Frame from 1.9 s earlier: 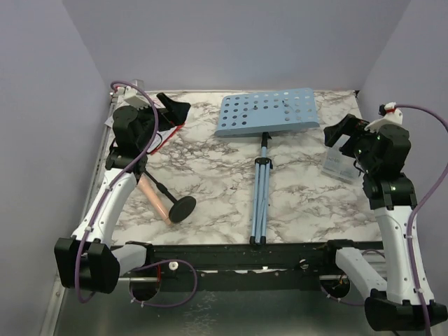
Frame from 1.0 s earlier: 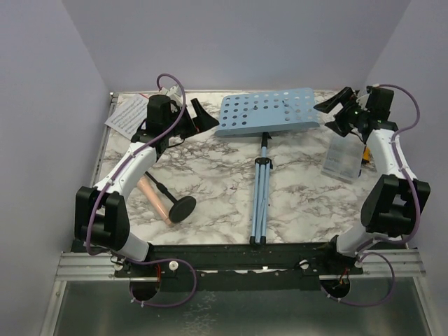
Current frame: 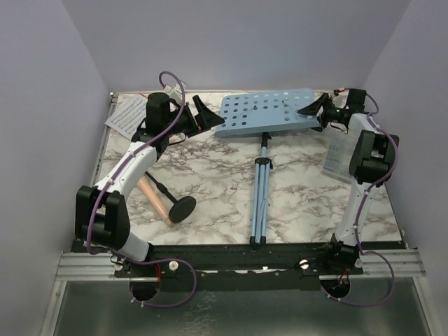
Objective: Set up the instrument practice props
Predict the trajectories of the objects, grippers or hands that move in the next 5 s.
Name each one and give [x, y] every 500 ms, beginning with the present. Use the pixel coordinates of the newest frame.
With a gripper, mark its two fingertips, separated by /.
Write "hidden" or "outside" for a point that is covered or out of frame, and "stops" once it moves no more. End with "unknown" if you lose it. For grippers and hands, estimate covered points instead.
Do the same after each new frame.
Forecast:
light blue music stand: [266, 133] [266, 132] [276, 119] [284, 84] [302, 59] [298, 62] [287, 67] [280, 75] [277, 80] stops
robot's left gripper: [210, 127]/[224, 120] [211, 127]/[224, 120] [209, 128]/[223, 121] [209, 125]/[223, 119] [210, 124]/[225, 120] [225, 150]/[240, 154] [236, 144]/[250, 152] [178, 122]/[197, 126] [212, 158]/[228, 165] [237, 139]/[252, 153] [256, 128]/[271, 140]
robot's right gripper: [299, 112]/[302, 123] [299, 115]/[300, 116] [309, 103]/[309, 103] [320, 79]/[320, 79] [335, 61]/[335, 61] [335, 70]/[335, 70] [330, 87]/[330, 86] [328, 99]/[328, 99] [328, 104]/[328, 103] stops

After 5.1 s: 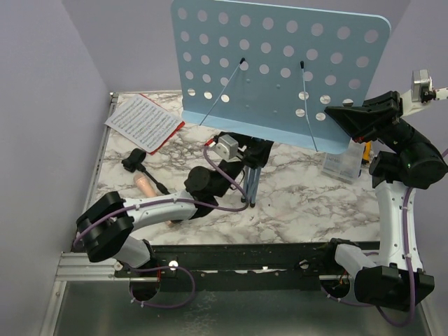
light blue music stand: [277, 81] [275, 82] [270, 85] [259, 85] [251, 84] [251, 84] [253, 84] [260, 81] [251, 81] [249, 90] [259, 93]
robot's left gripper: [259, 125]/[274, 135] [266, 116]/[271, 117] [260, 118]/[266, 120] [251, 120]/[257, 122] [248, 121]/[255, 123] [247, 121]/[253, 123] [247, 122]/[254, 124] [248, 121]/[254, 124] [246, 123]/[252, 126] [245, 124]/[251, 127] [249, 126]/[256, 130]
robot's right gripper: [328, 105]/[328, 105] [328, 110]/[329, 109] [368, 97]/[394, 97] [359, 141]/[382, 156] [274, 172]/[288, 168] [234, 185]/[247, 177] [240, 179]/[243, 177] [241, 185]/[244, 183] [239, 190]/[242, 189] [251, 185]/[254, 183] [246, 186]/[249, 184]

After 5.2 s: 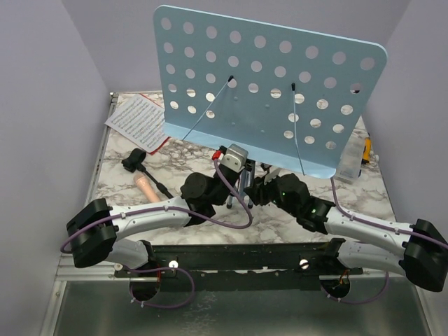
light blue music stand: [262, 94] [268, 97] [273, 100] [268, 85] [260, 72] [268, 65] [292, 64] [286, 62] [284, 64] [278, 63] [274, 62]
robot's left gripper: [252, 128]/[258, 131] [254, 130]/[261, 134] [255, 130]/[262, 134] [249, 117]/[256, 120] [238, 119]/[244, 122] [250, 100]/[257, 103] [263, 90]/[269, 94] [262, 87]/[267, 90] [263, 87]/[268, 90] [220, 102]/[241, 108] [194, 162]/[214, 160]
robot's right gripper: [246, 187]/[253, 182] [244, 174]/[255, 167] [246, 175]/[249, 172] [244, 167]/[247, 165] [249, 155]/[252, 153] [261, 153]/[264, 152] [265, 150]/[268, 149] [274, 159]/[277, 158] [271, 161]/[275, 160] [265, 159]/[270, 159] [262, 159]/[266, 158]

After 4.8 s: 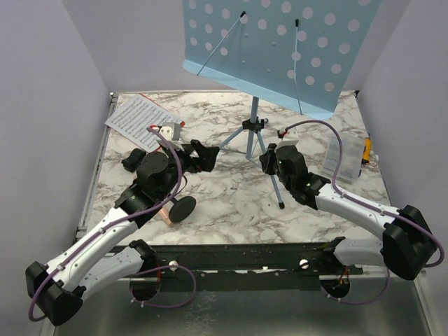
robot's left gripper: [196, 144]/[218, 147] [218, 172]/[233, 165] [243, 157]/[258, 152] [245, 152]/[260, 147] [262, 144]/[271, 142] [267, 143]/[270, 143] [264, 147]/[267, 148] [266, 153]/[269, 153] [262, 150]/[265, 150] stops
robot's right gripper: [263, 158]/[267, 158] [259, 158]/[263, 158] [258, 161]/[262, 161] [257, 162]/[261, 162] [255, 165]/[258, 165] [253, 165]/[255, 165] [250, 169]/[252, 170] [256, 174]/[261, 174] [265, 166]/[282, 164] [260, 137]/[268, 139] [260, 133]/[263, 136]

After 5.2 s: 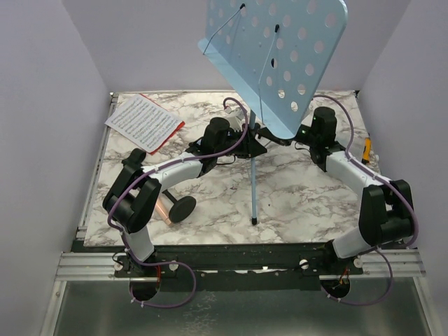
robot's right gripper: [260, 132]/[261, 133] [262, 136]/[262, 136] [276, 133]/[273, 142] [280, 146]/[288, 139] [262, 143]/[271, 124] [262, 139]/[268, 125] [259, 137]/[263, 127] [258, 139]/[263, 127] [255, 139]/[259, 129] [257, 131]/[259, 129] [258, 131]/[258, 133]

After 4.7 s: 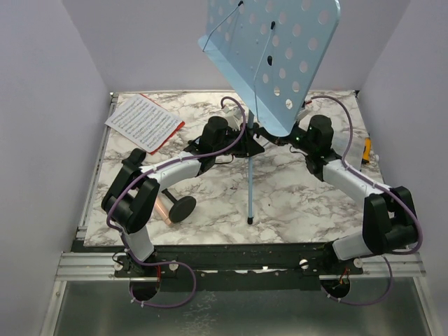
robot's right gripper: [259, 130]/[260, 130] [258, 130]/[257, 132] [268, 123]/[263, 140] [276, 130]/[285, 135] [271, 144]/[285, 128] [260, 142]/[267, 128] [258, 136]/[262, 127] [257, 135]/[259, 130] [258, 130]/[260, 130] [259, 130]/[259, 133] [277, 126]/[282, 142]

